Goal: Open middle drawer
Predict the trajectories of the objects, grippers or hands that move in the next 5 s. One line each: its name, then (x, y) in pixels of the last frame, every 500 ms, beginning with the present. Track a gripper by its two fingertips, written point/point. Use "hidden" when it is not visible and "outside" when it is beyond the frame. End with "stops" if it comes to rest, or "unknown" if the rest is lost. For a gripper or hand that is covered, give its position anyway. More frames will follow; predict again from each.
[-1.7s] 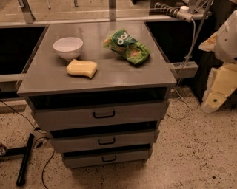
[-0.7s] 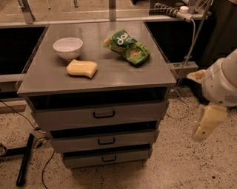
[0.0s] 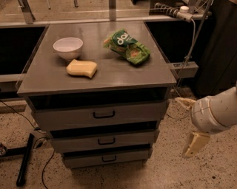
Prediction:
robot gripper: (176, 99)/(184, 156) (173, 104)/(179, 159) (167, 111)/(173, 164) (161, 119)/(166, 168) (156, 124)/(160, 171) (156, 125)/(160, 171) (151, 125)/(156, 169) (146, 126)/(150, 167) (143, 126)/(146, 165) (139, 124)/(141, 162) (136, 124)/(137, 160)

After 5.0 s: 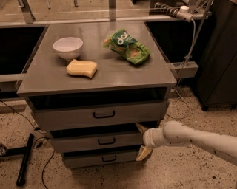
gray drawer with black handle: (105, 140) (105, 140) (105, 140) (105, 140) (105, 141) (105, 143) stops
robot gripper: (136, 124)/(137, 160) (135, 123)/(135, 158) (139, 123)/(138, 154) (137, 123)/(136, 152) (135, 127)/(135, 145) (137, 134)/(137, 141) (145, 146)/(146, 150) (149, 154)/(150, 157) (142, 148)/(143, 151) (142, 134)/(146, 165) (140, 129)/(144, 167)

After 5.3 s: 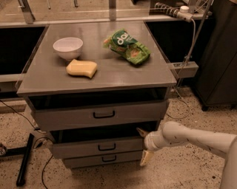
gray drawer with black handle: (105, 144) (105, 143) (105, 144) (105, 146) (105, 151) (105, 151) (105, 150) (105, 151) (105, 151) (105, 153) (105, 156)
robot gripper: (137, 128)/(141, 165) (137, 129)/(139, 162) (135, 133)/(136, 153) (134, 138)/(135, 148) (136, 146)/(137, 155) (136, 146)/(137, 154) (136, 144)/(137, 154) (137, 142)/(139, 163) (139, 142)/(141, 167) (139, 149)/(140, 162) (140, 154)/(141, 165)

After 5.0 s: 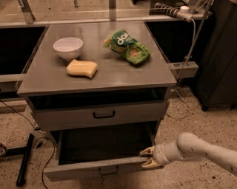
gray drawer with black handle: (105, 156) (105, 156) (105, 155) (105, 155) (105, 155) (105, 157) (105, 161) (105, 163) (106, 164) stops
robot gripper: (140, 154)/(141, 165) (140, 155)/(141, 163) (140, 155)/(140, 163) (141, 152)/(142, 167) (143, 146)/(149, 181) (146, 153)/(149, 180) (148, 163)/(148, 172) (148, 167)/(149, 176) (149, 169)/(150, 178) (150, 170)/(150, 179) (150, 171)/(150, 180)

